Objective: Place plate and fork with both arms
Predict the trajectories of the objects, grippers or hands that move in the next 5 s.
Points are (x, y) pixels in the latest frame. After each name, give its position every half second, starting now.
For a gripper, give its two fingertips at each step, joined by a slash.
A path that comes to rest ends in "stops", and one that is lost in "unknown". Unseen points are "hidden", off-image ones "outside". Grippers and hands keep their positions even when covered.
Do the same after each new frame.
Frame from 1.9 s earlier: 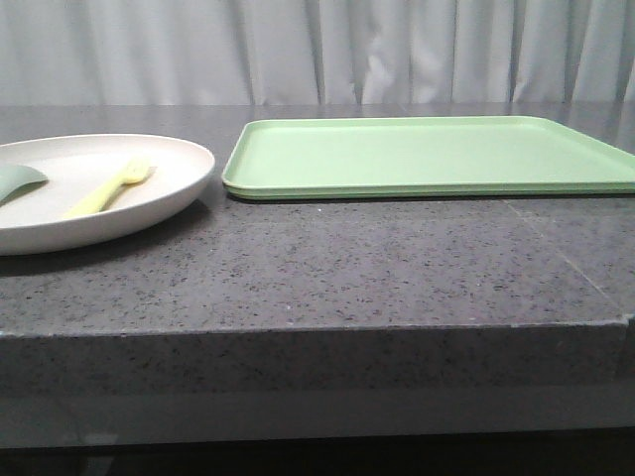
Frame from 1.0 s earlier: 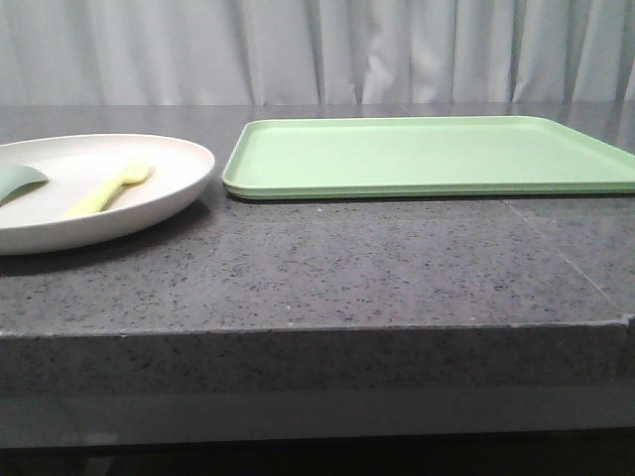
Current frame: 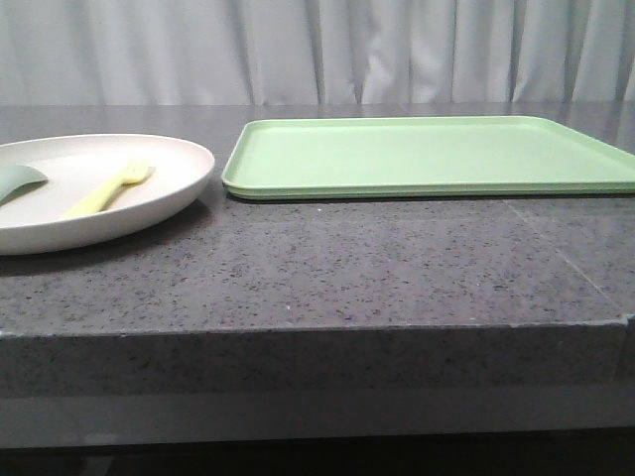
white round plate: (84, 191) (84, 191) (84, 191) (84, 191) (84, 191) (84, 191) (78, 191) (76, 157) (140, 128) (293, 107) (388, 102)
yellow plastic fork: (107, 189) (107, 189) (107, 189) (107, 189) (107, 189) (107, 189) (99, 189) (94, 166) (161, 142) (327, 116) (415, 109)
grey-green spoon: (12, 183) (12, 183) (12, 183) (12, 183) (12, 183) (12, 183) (8, 181) (12, 141) (81, 114) (240, 108) (332, 107)
robot's left gripper: outside outside outside outside outside outside outside outside outside (178, 102)/(181, 101) (322, 115)/(324, 113)

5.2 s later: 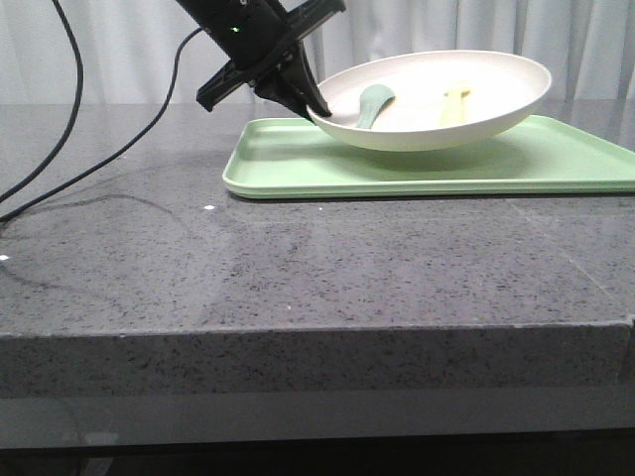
white round plate: (430, 100) (425, 132) (432, 139) stops
yellow plastic fork: (453, 106) (448, 138) (456, 143) stops
grey-green spoon: (372, 107) (369, 130) (375, 136) stops
robot's left gripper: (314, 114)/(316, 112) (312, 126)/(315, 123) (297, 111)/(323, 96) (273, 67)/(273, 67) (135, 1)/(136, 1) outside outside outside stops
robot's right gripper: outside outside outside outside outside outside outside outside (444, 33)/(502, 44) (435, 117)/(488, 123) (440, 128)/(493, 134)

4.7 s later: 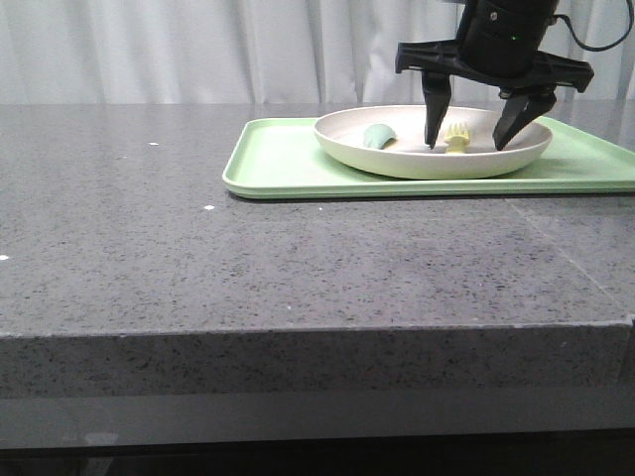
yellow plastic fork: (457, 144) (457, 144) (457, 144) (458, 143) (458, 142) (463, 128) (510, 99) (579, 105) (582, 130) (582, 148) (579, 152)
robot's right gripper: (442, 129)/(495, 135) (440, 127)/(492, 133) (443, 132)/(496, 138) (448, 137)/(492, 142) (455, 138)/(472, 140) (455, 105)/(471, 107) (506, 81)/(524, 82) (575, 88)/(594, 88) (569, 130)/(587, 130) (568, 132)/(590, 131) (575, 98)/(601, 97)

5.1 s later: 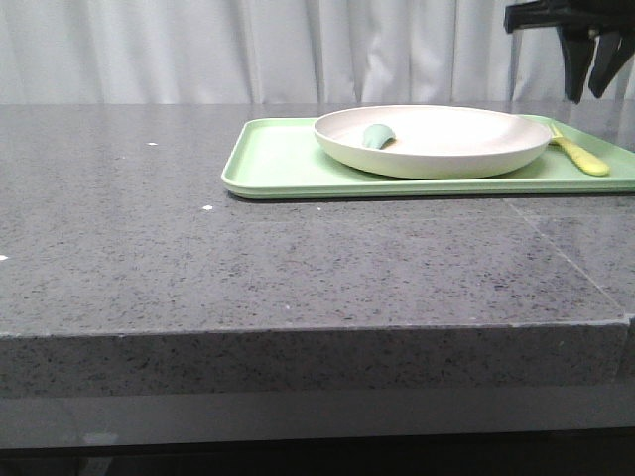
robot's right gripper: (583, 82)/(603, 81) (626, 6)/(626, 6) outside outside outside outside stops

